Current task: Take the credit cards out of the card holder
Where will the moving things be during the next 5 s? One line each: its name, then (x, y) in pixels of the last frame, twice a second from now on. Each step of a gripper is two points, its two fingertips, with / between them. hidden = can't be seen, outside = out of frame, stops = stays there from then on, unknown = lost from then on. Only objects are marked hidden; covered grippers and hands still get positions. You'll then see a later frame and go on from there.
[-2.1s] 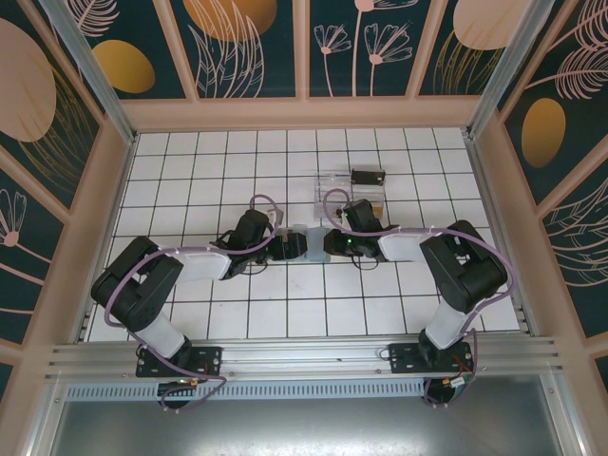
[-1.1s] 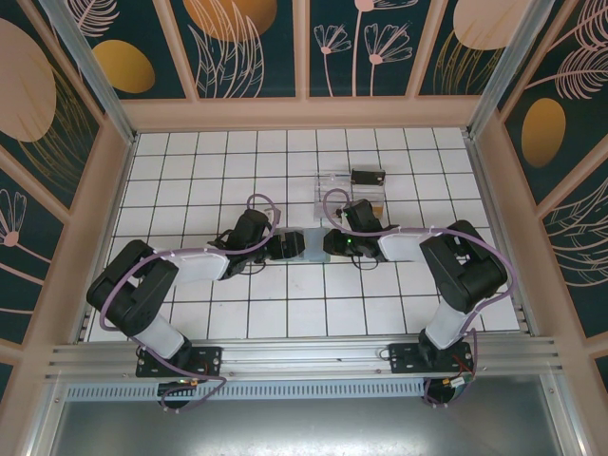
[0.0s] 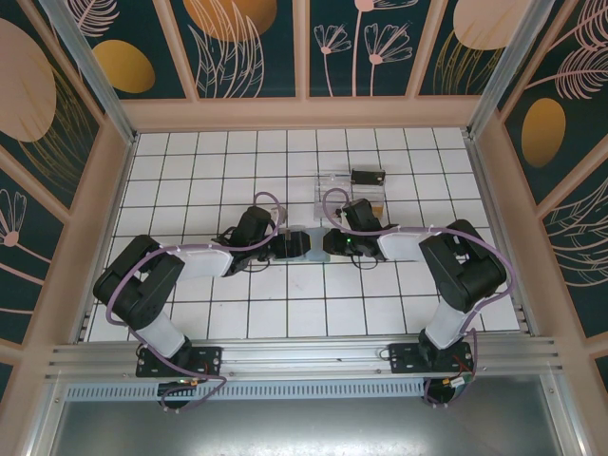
robot's left gripper: (289, 245)/(309, 243) (288, 245)/(309, 242) (297, 244)/(320, 243) (294, 241)/(318, 240) (287, 235)/(289, 235) (284, 244)/(285, 244) stops
robot's right gripper: (325, 245)/(330, 245) (325, 245)/(330, 245) (324, 245)/(329, 245) (324, 244)/(332, 245) (320, 231)/(323, 232) (310, 239)/(311, 239) (308, 245)/(310, 246) stops

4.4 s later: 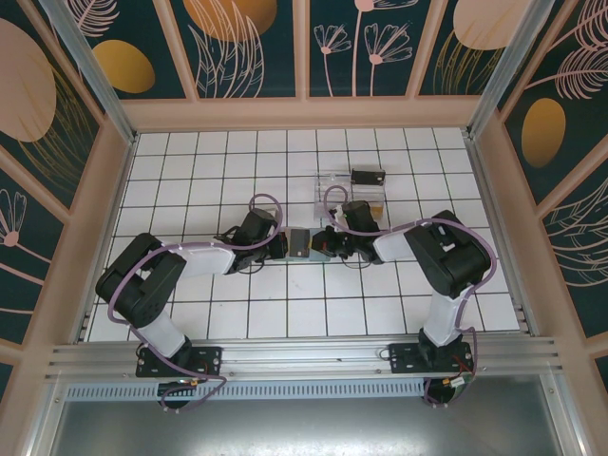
black credit card: (299, 242) (298, 242) (301, 243) (317, 242) (331, 229) (337, 195) hidden hidden hidden hidden hidden
robot's left gripper: (284, 244)/(285, 244) (284, 244)/(285, 244) (285, 244)/(285, 244) (284, 244)/(285, 244) (276, 233)/(290, 231) (249, 226)/(276, 225) (243, 227)/(268, 227) stops
robot's right gripper: (310, 245)/(310, 245) (306, 242)/(309, 244) (308, 243)/(308, 244) (326, 246)/(327, 247) (341, 231)/(341, 232) (344, 200)/(344, 200) (356, 183)/(357, 182) (367, 186)/(367, 185) (368, 182)/(368, 181) stops

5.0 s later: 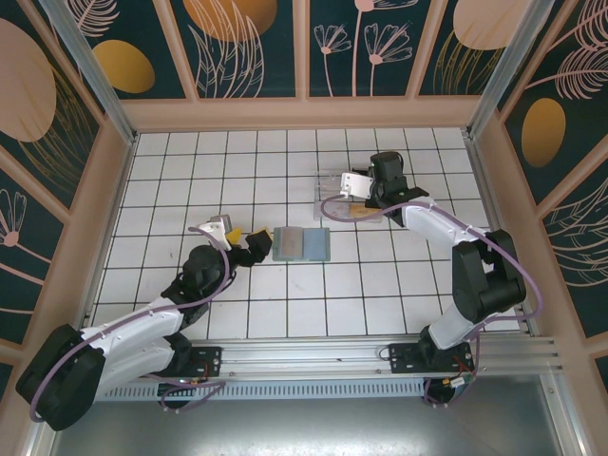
robot's left gripper: (241, 229)/(267, 229) (241, 230)/(267, 230) (241, 230)/(267, 230) (250, 230)/(276, 230) (260, 232)/(280, 230) (278, 234)/(291, 232) (280, 243)/(293, 241) (281, 244)/(293, 242) (285, 244)/(301, 241) (290, 243)/(311, 239) (311, 246)/(326, 243)
robot's right gripper: (372, 181)/(372, 180) (370, 180)/(372, 169) (368, 165)/(373, 152) (349, 162)/(364, 155) (328, 231)/(339, 230) (322, 243)/(331, 244) stops

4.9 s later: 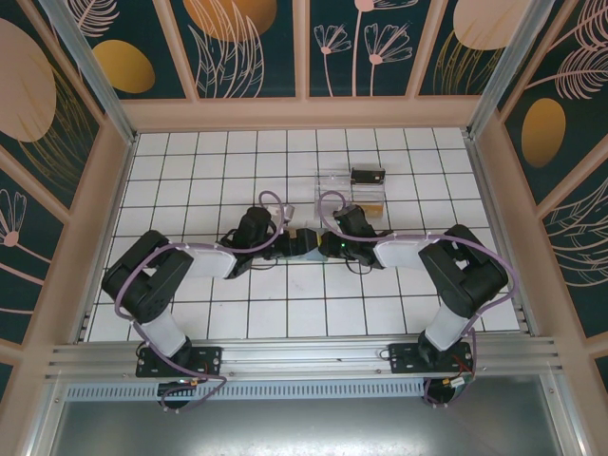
robot's left gripper: (304, 243)/(320, 240) (308, 243)/(324, 241) (286, 231)/(287, 231) (279, 237)/(280, 237) stops
robot's right gripper: (322, 244)/(329, 245) (325, 244)/(332, 245) (324, 237)/(331, 238) (305, 236)/(308, 237) (300, 243)/(303, 244) stops

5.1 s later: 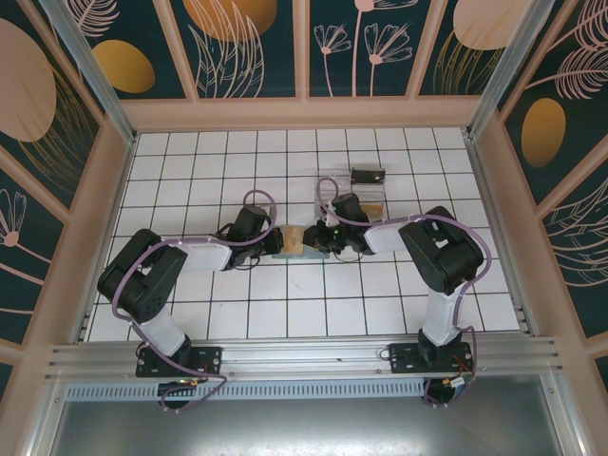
gold credit card: (294, 239) (295, 239) (298, 240) (298, 240) (301, 240) (311, 240) (321, 235) (328, 213) hidden hidden hidden
robot's left gripper: (280, 240)/(280, 240) (280, 240)/(280, 240) (280, 240)/(280, 240) (280, 240)/(280, 240) (280, 240)/(281, 240) (280, 240)/(281, 240) (280, 240)/(281, 240) (266, 225)/(278, 224) (208, 222)/(237, 215) (191, 231)/(218, 221) (195, 229)/(221, 219)
robot's right gripper: (302, 241)/(305, 243) (304, 243)/(304, 243) (310, 243)/(310, 243) (308, 243)/(311, 244) (303, 241)/(307, 243) (309, 242)/(309, 242) (331, 240)/(331, 241) (339, 219)/(339, 219) (342, 212)/(342, 211) (364, 206)/(365, 205) (372, 215)/(372, 214)

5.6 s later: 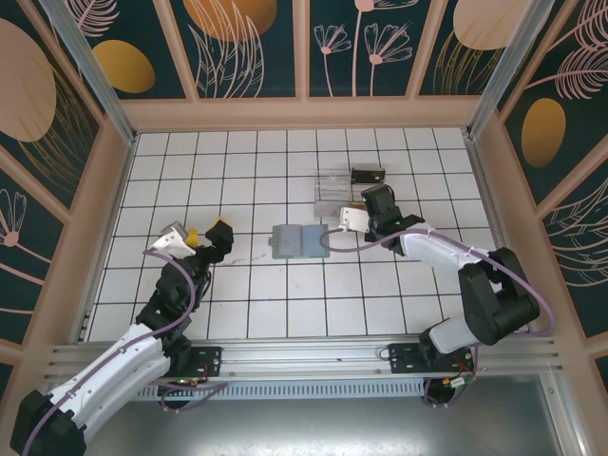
robot's left gripper: (195, 229)/(221, 218) (196, 229)/(222, 218) (201, 230)/(227, 220) (204, 231)/(230, 222) (206, 232)/(232, 223) (205, 231)/(231, 222) (205, 231)/(231, 222) (208, 228)/(235, 219) (228, 230)/(252, 224) (267, 229)/(278, 225) (277, 238)/(287, 235)
robot's right gripper: (373, 217)/(373, 216) (371, 212)/(371, 212) (369, 213)/(370, 209) (368, 203)/(372, 189) (366, 213)/(371, 195) (362, 205)/(367, 188) (364, 206)/(371, 188) (355, 191)/(373, 180) (336, 210)/(348, 209) (329, 237)/(338, 237) (327, 245)/(335, 245)

